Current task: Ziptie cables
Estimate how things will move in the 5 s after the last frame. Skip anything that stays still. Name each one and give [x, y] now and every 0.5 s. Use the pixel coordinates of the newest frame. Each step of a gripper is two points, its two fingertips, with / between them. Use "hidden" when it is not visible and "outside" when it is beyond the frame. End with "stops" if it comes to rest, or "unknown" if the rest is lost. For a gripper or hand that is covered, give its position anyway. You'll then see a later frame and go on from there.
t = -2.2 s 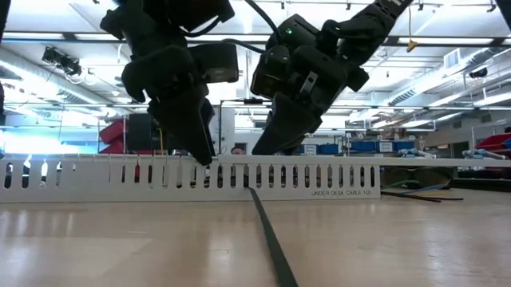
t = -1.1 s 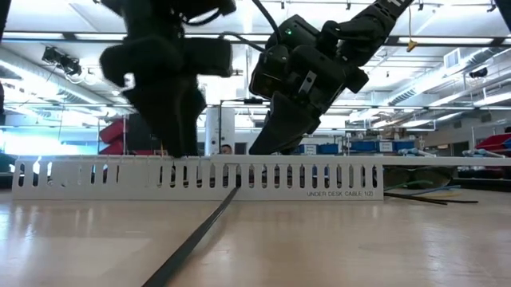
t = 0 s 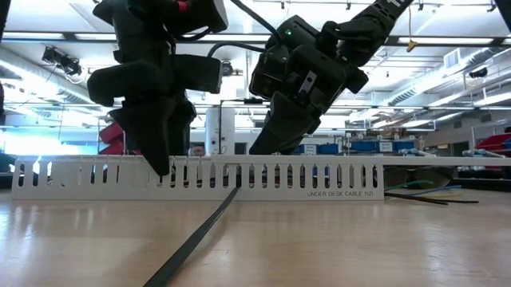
white slotted cable duct: [198, 179] [202, 179] [204, 179] [204, 179] [204, 179] [204, 179] [207, 179] [212, 179] [216, 179] [221, 179] [222, 179]
long white duct cover: [370, 160] [370, 160] [370, 160] [368, 160] [362, 160] [357, 160] [357, 159] [362, 159] [367, 159] [373, 159] [376, 159]
black zip tie: [200, 232] [194, 232] [186, 233] [186, 233] [166, 231] [145, 229] [137, 228] [140, 229] [144, 231] [148, 232] [161, 234]
bundle of coloured cables: [259, 185] [263, 185] [266, 185] [266, 185] [266, 185] [265, 185] [269, 185] [276, 185] [281, 185] [287, 186] [289, 186]
robot's left gripper: [180, 171]/[165, 175] [188, 172]/[176, 176] [188, 174]/[177, 178] [193, 173]/[183, 176] [195, 172]/[184, 176] [193, 172]/[183, 177] [176, 173]/[160, 178] [165, 181]/[148, 184] [168, 181]/[157, 182] [178, 178]/[164, 180] [188, 179]/[170, 181]
robot's right gripper: [267, 178]/[267, 178] [267, 177]/[267, 177] [263, 171]/[263, 171] [255, 165]/[255, 165] [240, 176]/[240, 176] [242, 181]/[242, 181] [249, 182]/[249, 182] [251, 182]/[251, 182] [252, 180]/[252, 180] [257, 181]/[257, 181] [261, 181]/[261, 181]

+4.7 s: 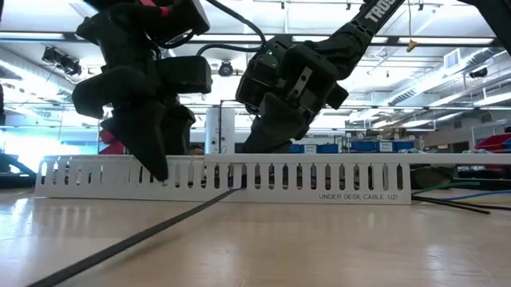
white slotted cable duct: [223, 179] [221, 179] [221, 179] [218, 179] [217, 179] [217, 179] [218, 179] [221, 179] [222, 179] [218, 179] [206, 178]
black zip tie: [149, 233] [169, 234] [169, 234] [168, 235] [168, 235] [168, 235] [167, 235] [156, 235] [160, 233] [176, 233] [181, 233]
bundle of coloured cables: [289, 186] [289, 186] [289, 186] [286, 186] [285, 186] [285, 186] [287, 186] [291, 186] [292, 185] [286, 185] [274, 185]
robot's left gripper: [188, 174]/[171, 177] [188, 179]/[169, 179] [206, 172]/[187, 171] [202, 177]/[185, 177] [203, 177]/[187, 177] [204, 176]/[188, 177] [207, 175]/[191, 176] [210, 174]/[194, 175] [211, 173]/[194, 176] [205, 176]/[192, 177] [195, 180]/[182, 180]
robot's right gripper: [259, 181]/[259, 181] [262, 181]/[262, 181] [261, 180]/[261, 180] [258, 179]/[258, 179] [256, 177]/[256, 177] [251, 173]/[251, 173] [248, 174]/[248, 174] [243, 181]/[243, 181] [226, 170]/[226, 170] [244, 152]/[244, 152] [290, 120]/[290, 120]

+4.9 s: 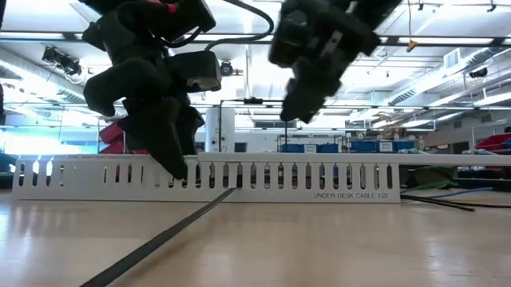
white slotted cable duct: [206, 179] [204, 177] [205, 178] [206, 179] [206, 179] [204, 179] [203, 179] [201, 179] [194, 179] stops
long white duct cover: [367, 159] [370, 158] [368, 159] [365, 159] [363, 159] [363, 159] [365, 159] [362, 159] [352, 159] stops
black zip tie: [170, 234] [226, 231] [224, 232] [221, 233] [220, 234] [227, 234] [239, 234] [228, 234] [186, 234] [169, 234] [169, 234]
robot's left gripper: [195, 180]/[182, 180] [201, 178]/[193, 175] [204, 177]/[197, 174] [204, 177]/[196, 174] [200, 175]/[186, 172] [180, 180]/[162, 176] [179, 179]/[169, 177] [188, 181]/[175, 179] [188, 182]/[175, 180] [174, 181]/[158, 179] [144, 184]/[122, 183]
robot's right gripper: [279, 116]/[279, 116] [300, 138]/[300, 138] [309, 157]/[309, 157] [298, 171]/[298, 171] [303, 176]/[303, 176] [305, 178]/[305, 178] [309, 176]/[309, 176] [305, 175]/[305, 175] [276, 182]/[276, 182] [288, 187]/[288, 187] [286, 185]/[286, 185]

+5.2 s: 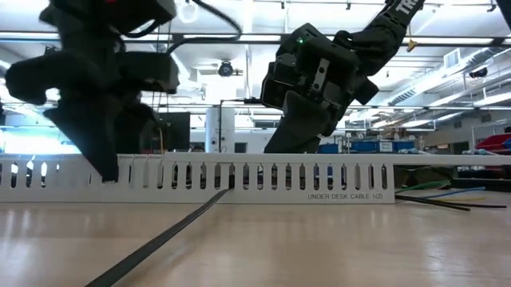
white slotted cable duct: [196, 179] [192, 180] [196, 179] [200, 179] [207, 179] [213, 179] [221, 179] [230, 179] [236, 179] [233, 179] [231, 179]
long white duct cover: [350, 159] [349, 159] [353, 159] [356, 159] [363, 159] [370, 159] [376, 159] [383, 159] stops
black zip tie: [168, 234] [199, 234] [215, 235] [231, 235] [263, 233] [299, 231] [314, 231] [329, 230] [341, 230] stops
bundle of coloured cables: [267, 186] [263, 186] [267, 185] [272, 185] [279, 185] [286, 185] [294, 185] [302, 185] [308, 185] [306, 185] [303, 185]
robot's left gripper: [135, 180]/[112, 180] [129, 191]/[107, 187] [139, 192]/[118, 189] [152, 186]/[134, 183] [176, 170]/[167, 164] [171, 184]/[161, 179] [186, 190]/[179, 188] [196, 191]/[191, 189] [216, 177]/[210, 175] [205, 192]/[196, 189] [207, 189]/[198, 187]
robot's right gripper: [285, 184]/[285, 184] [283, 181]/[283, 181] [278, 175]/[278, 175] [278, 179]/[278, 179] [264, 134]/[264, 134] [280, 174]/[280, 174] [271, 184]/[271, 184] [264, 187]/[264, 187] stops

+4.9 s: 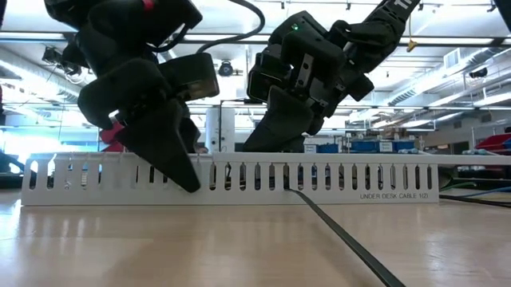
white slotted cable duct: [231, 179] [231, 179] [231, 179] [232, 179] [233, 179] [233, 179] [232, 179] [226, 180] [224, 180] [227, 180] [220, 179]
black zip tie: [339, 230] [339, 230] [334, 230] [333, 230] [333, 230] [333, 230] [335, 230] [363, 223] [372, 221] [334, 226] [358, 228]
robot's left gripper: [206, 190]/[195, 189] [207, 188]/[199, 187] [210, 187]/[201, 186] [211, 184]/[203, 185] [214, 180]/[205, 183] [218, 176]/[210, 176] [217, 177]/[208, 177] [216, 177]/[208, 177] [212, 178]/[203, 179] [193, 185]/[179, 186] [161, 195]/[136, 193]
robot's right gripper: [260, 186]/[260, 186] [260, 186]/[260, 186] [252, 188]/[252, 188] [248, 186]/[248, 186] [248, 185]/[248, 185] [247, 185]/[247, 185] [245, 184]/[245, 184] [233, 187]/[233, 187] [214, 188]/[214, 188] stops

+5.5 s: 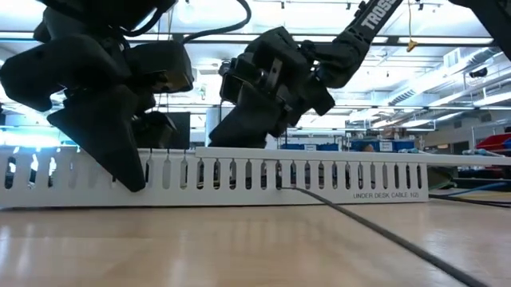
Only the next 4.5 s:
white slotted cable duct: [212, 178] [217, 179] [231, 179] [238, 179] [230, 179] [231, 179] [211, 179] [209, 179] stops
long white duct cover: [373, 157] [376, 158] [380, 159] [381, 159] [370, 160] [372, 161] [359, 161] [359, 161] [359, 161] [355, 160]
black zip tie: [382, 231] [362, 232] [326, 231] [308, 231] [378, 232] [404, 228] [394, 230] stops
bundle of coloured cables: [287, 184] [291, 185] [302, 186] [307, 185] [290, 184] [291, 185] [272, 185] stops
robot's left gripper: [163, 192]/[138, 189] [175, 184]/[160, 183] [194, 172]/[189, 172] [192, 170]/[195, 170] [196, 170]/[206, 169] [200, 179]/[210, 178] [201, 181]/[206, 180] stops
robot's right gripper: [211, 135]/[209, 143] [263, 121]/[262, 130] [319, 128]/[319, 128] [375, 110]/[375, 110] [348, 124]/[348, 124] [332, 147]/[332, 147] [330, 173]/[330, 173] [330, 174]/[330, 174] [326, 172]/[326, 172] [294, 176]/[294, 177]

